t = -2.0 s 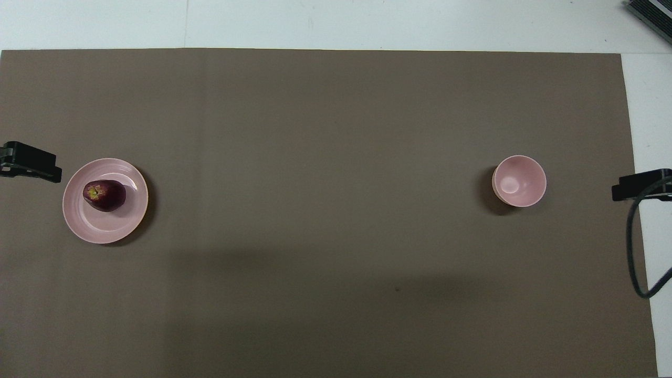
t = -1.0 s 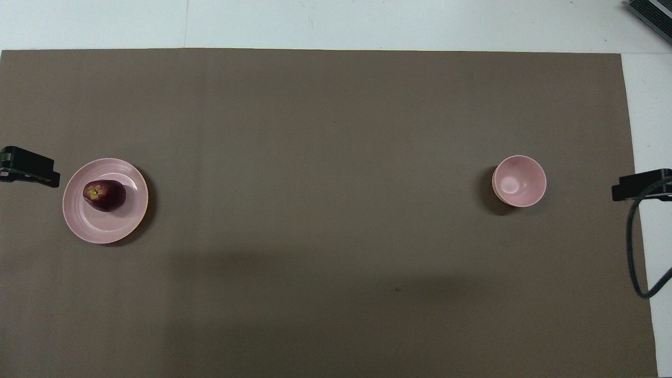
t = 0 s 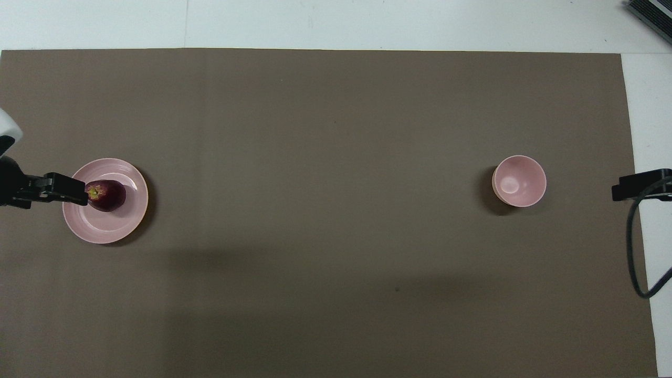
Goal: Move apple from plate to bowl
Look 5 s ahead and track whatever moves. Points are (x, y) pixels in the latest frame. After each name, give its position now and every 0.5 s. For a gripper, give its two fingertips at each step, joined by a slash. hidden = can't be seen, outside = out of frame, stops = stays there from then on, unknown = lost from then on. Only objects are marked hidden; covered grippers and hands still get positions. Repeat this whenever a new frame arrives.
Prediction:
red apple: (105, 195) (105, 195) (105, 195) (105, 195) (105, 195) (105, 195) (106, 195) (106, 193) (92, 183) (96, 182) (131, 183)
robot's left gripper: (82, 199)/(28, 202) (78, 201)/(28, 203) (97, 201)/(52, 202) (108, 197)/(67, 197) (122, 194)/(83, 193) (124, 193)/(86, 193) (127, 193)/(91, 192) (125, 191)/(93, 191) (109, 179)/(76, 179) (112, 177)/(80, 180) (147, 176)/(119, 187)
robot's right gripper: outside/(618, 193) outside/(618, 193) outside/(618, 193) outside/(618, 193) outside/(618, 193) outside/(618, 193) outside/(618, 193) outside/(612, 193) (670, 196)/(609, 193) (646, 205)/(590, 204) (568, 199)/(528, 195)

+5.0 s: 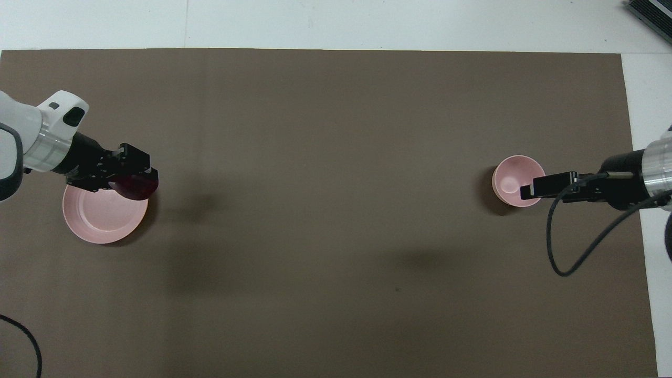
red apple: (135, 183) (213, 187) (270, 190) (321, 197) (366, 202) (392, 209) (416, 220) (423, 225) (424, 225) (426, 224) (448, 222)
robot's left gripper: (154, 175)/(126, 187) (233, 176)/(210, 199) (288, 173)/(270, 205) (344, 176)/(326, 214) (384, 181)/(366, 222) (410, 184)/(395, 228) (436, 200)/(420, 244) (443, 206)/(427, 249) (443, 205)/(428, 248) (442, 190)/(426, 241) (409, 183)/(389, 227)
robot's right gripper: (562, 197)/(523, 193) (493, 179)/(472, 170) (438, 188)/(427, 174) (415, 204)/(411, 188) (412, 212)/(413, 195) (414, 214)/(415, 198) (413, 217)/(415, 201) (414, 224)/(416, 208) (412, 224)/(414, 211) (415, 223)/(417, 209) (440, 222)/(438, 210)

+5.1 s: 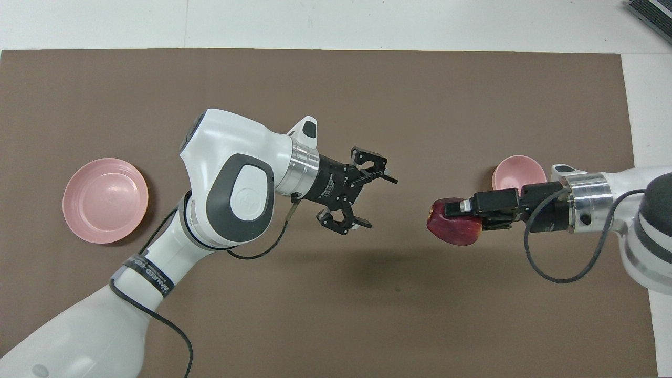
red apple: (455, 222) (489, 206) (520, 188) (522, 174) (520, 174) (519, 175) (517, 177) stops
robot's left gripper: (390, 180)/(367, 220) (332, 170)/(303, 199) (300, 162)/(267, 185) (240, 141)/(202, 157) (206, 134)/(164, 137) (145, 126)/(97, 123) (119, 142)/(66, 143) (105, 166)/(48, 171) (84, 172)/(27, 181) (58, 178)/outside (50, 180)/outside
robot's right gripper: (447, 221)/(444, 210) (501, 207)/(485, 202) (526, 181)/(498, 187) (544, 157)/(515, 173) (534, 154)/(508, 174) (533, 160)/(510, 181) (530, 162)/(507, 183) (529, 164)/(507, 184) (532, 159)/(503, 184) (537, 148)/(498, 161) (566, 157)/(519, 160)

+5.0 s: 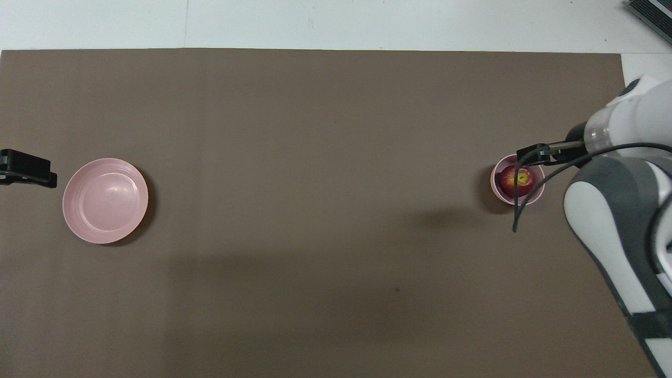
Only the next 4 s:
robot's left gripper: (49, 180)/outside (49, 189)/outside (51, 193)/outside (38, 194)/outside stops
robot's right gripper: (573, 159)/(525, 162) (634, 200)/(579, 203) outside/(626, 208) outside/(642, 192) outside/(632, 182) outside/(620, 184) outside/(622, 185) outside/(621, 185) outside/(627, 186)

